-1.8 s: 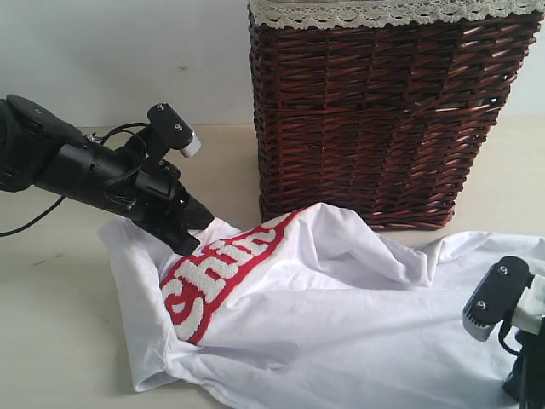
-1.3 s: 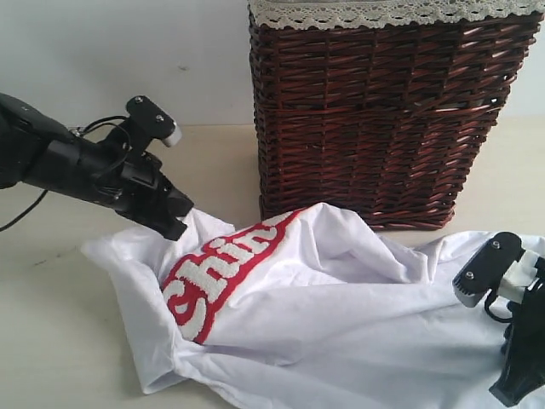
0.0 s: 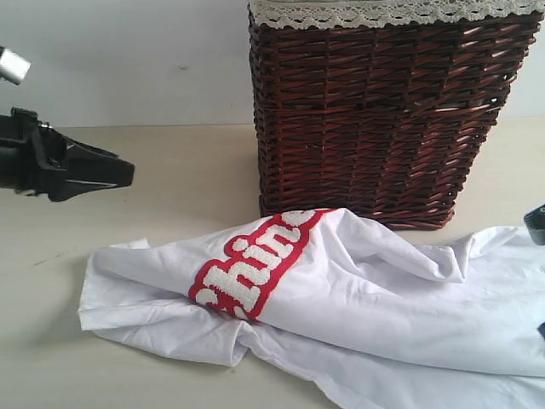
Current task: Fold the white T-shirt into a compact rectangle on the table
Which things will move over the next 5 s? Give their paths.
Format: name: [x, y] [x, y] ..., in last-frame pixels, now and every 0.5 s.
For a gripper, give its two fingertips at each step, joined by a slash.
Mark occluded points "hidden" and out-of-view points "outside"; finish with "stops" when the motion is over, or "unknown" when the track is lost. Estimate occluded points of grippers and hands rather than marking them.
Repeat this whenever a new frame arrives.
white T-shirt with red lettering: [349, 308] [349, 308] [349, 308] [342, 316] [332, 326] [328, 331] [328, 331] [327, 332] [326, 335] stops
robot's left gripper: [113, 163]/[132, 174] [172, 309]/[166, 346] [227, 348]/[219, 394] outside outside [235, 397]/outside outside outside outside outside [210, 354]/[209, 385]
robot's right gripper: outside [452, 312]/[452, 312] [467, 318]/[468, 318] [467, 318]/[468, 318] [469, 341]/[469, 341] [469, 344]/[469, 344] [470, 344]/[470, 344] [471, 339]/[472, 339] [471, 338]/[471, 338] [471, 339]/[472, 339] [472, 346]/[472, 346]

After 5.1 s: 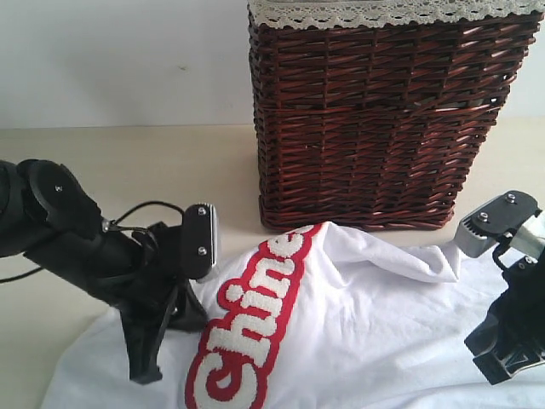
white T-shirt with red lettering: [325, 339] [325, 340] [325, 340] [325, 341] [325, 342] [325, 343] [346, 352] [376, 364] [383, 366] [390, 369] [392, 370]
robot's left gripper: [205, 329]/[205, 340] outside outside outside [225, 282]/[224, 284] [264, 241]/[265, 282] [261, 271]/[260, 278] [263, 375]/[257, 391] outside [275, 270]/[254, 346] [262, 278]/[261, 303]
robot's right gripper: [472, 348]/[473, 348] [472, 349]/[473, 348] [472, 345]/[472, 345] [470, 332]/[470, 332] [469, 320]/[469, 320] [465, 319]/[465, 319] [465, 325]/[465, 325] [464, 326]/[465, 326] [464, 327]/[464, 326] [464, 328]/[465, 328] [464, 332]/[465, 331]

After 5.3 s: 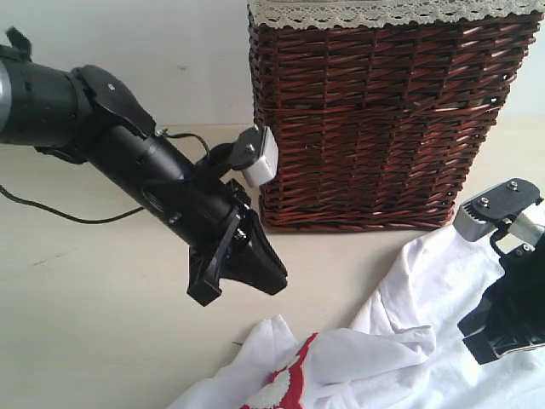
white T-shirt with red lettering: [392, 370] [391, 369] [386, 365] [360, 349] [307, 331] [285, 324] [285, 325] [285, 325] [285, 325] [285, 325] [292, 325]
robot's left gripper: [283, 279]/[283, 286] [271, 316]/[260, 356] [269, 330]/[268, 335] [238, 261]/[238, 265] [163, 168]/[164, 172] [134, 150]/[135, 154] [105, 114]/[136, 144] [125, 209]/[129, 212] [95, 302]/[95, 302] [87, 302]/[87, 302] [83, 304]/[83, 304]
robot's right gripper: [464, 332]/[465, 332] [464, 332]/[465, 332] [464, 335]/[465, 335] [464, 337]/[464, 337] [464, 337]/[464, 337] [465, 343]/[465, 343] [465, 350]/[465, 350] [464, 347]/[465, 347] [473, 244]/[473, 244] [467, 296]/[467, 296] [499, 282]/[500, 282]

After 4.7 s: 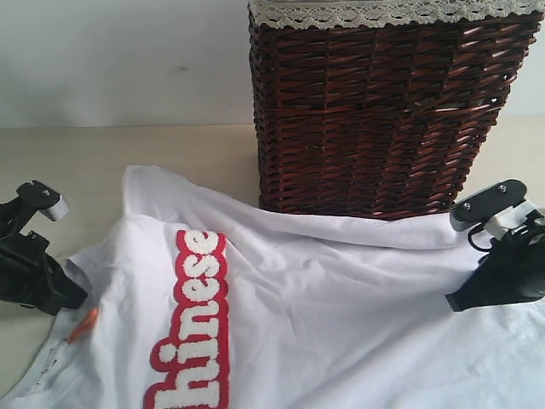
robot's left gripper: [86, 300]/[86, 301] [80, 306]/[80, 306] [59, 185]/[59, 186] [157, 151]/[167, 155] [162, 199]/[169, 205] [168, 198]/[168, 199] [169, 165]/[170, 165] [112, 61]/[112, 61] outside outside outside
robot's right gripper: [482, 286]/[482, 286] [498, 290]/[498, 290] [498, 276]/[499, 276] [472, 307]/[472, 307] [467, 344]/[467, 343] [476, 357]/[476, 357] [482, 385]/[482, 385] [531, 190]/[532, 190] outside stops

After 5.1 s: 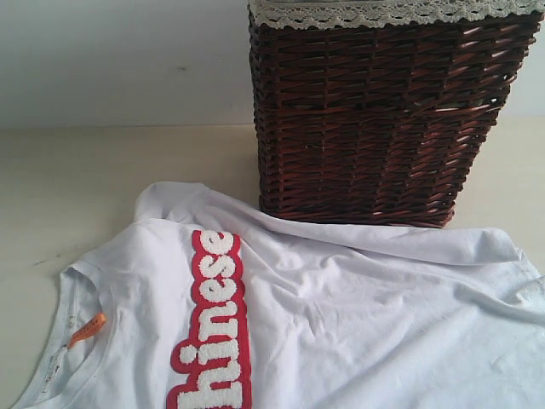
white T-shirt with red lettering: [290, 328] [290, 328] [290, 328] [290, 328] [290, 328] [290, 328] [290, 328] [290, 328] [290, 328] [289, 328] [281, 320]
robot's left gripper: outside [31, 79]/[31, 79] [117, 178]/[138, 184] [145, 208]/[165, 214] [165, 203]/[165, 203] [175, 177]/[180, 180] [114, 175]/[155, 166] [134, 215]/[165, 199] [165, 218]/[174, 216] [150, 213]/[151, 213] [155, 161]/[156, 162]

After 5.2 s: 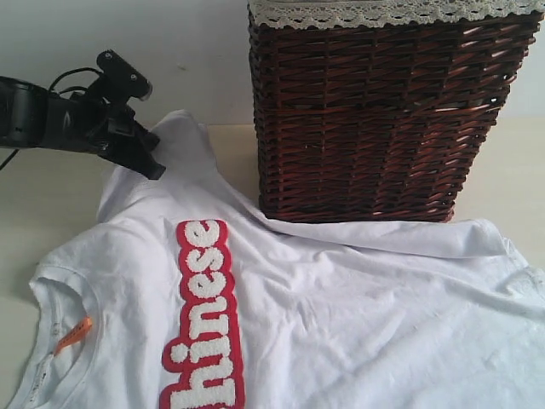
robot's left gripper: [157, 143]/[158, 144] [96, 120]/[148, 158] [40, 273]/[111, 296] [33, 206]/[103, 258] outside [58, 364]/outside [64, 328]/outside [69, 325]/outside [70, 322]/outside [70, 322]/outside [81, 307]/[96, 402]

